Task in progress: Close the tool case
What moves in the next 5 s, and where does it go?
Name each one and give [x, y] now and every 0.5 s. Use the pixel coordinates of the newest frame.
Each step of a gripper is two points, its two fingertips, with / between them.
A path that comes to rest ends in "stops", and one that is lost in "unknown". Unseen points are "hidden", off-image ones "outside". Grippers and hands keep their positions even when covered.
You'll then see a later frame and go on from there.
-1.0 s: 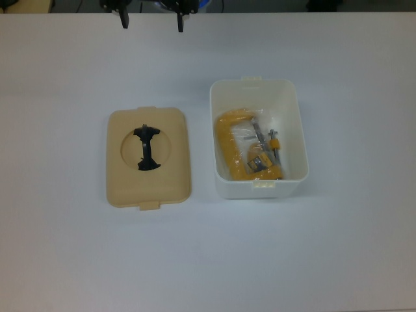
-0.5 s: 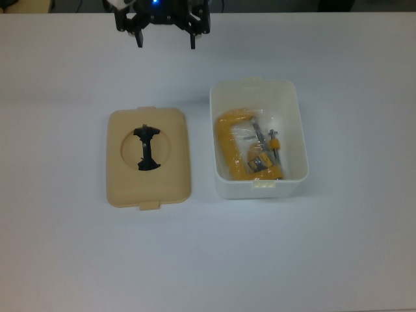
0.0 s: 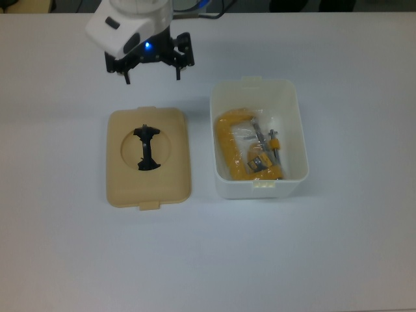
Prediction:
tan lid with black handle: [149, 157] [149, 157] [149, 157] [148, 157] [141, 158] [115, 127] [117, 111] [174, 114] [231, 116] [256, 122] [257, 125]
gripper: [131, 81]/[177, 78] [118, 110]/[160, 108] [122, 127]/[154, 125] [131, 139]/[148, 138] [137, 145]/[142, 144] [115, 109]/[120, 109] [104, 82]/[109, 82] [171, 90]/[177, 91] [235, 92]/[240, 93] [259, 102]/[264, 103] [259, 107]/[264, 107]

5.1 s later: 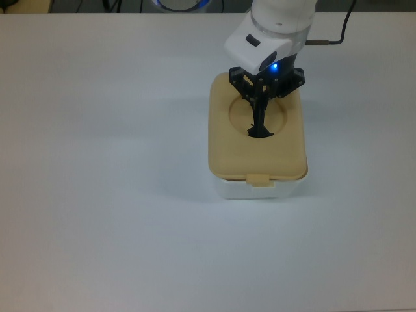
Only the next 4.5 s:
gripper: [258, 107]/[264, 108] [244, 107]/[274, 108] [213, 94]/[261, 99] [133, 34]/[184, 44] outside/[170, 10] [120, 3]/[169, 11] [116, 3]/[165, 13] stops

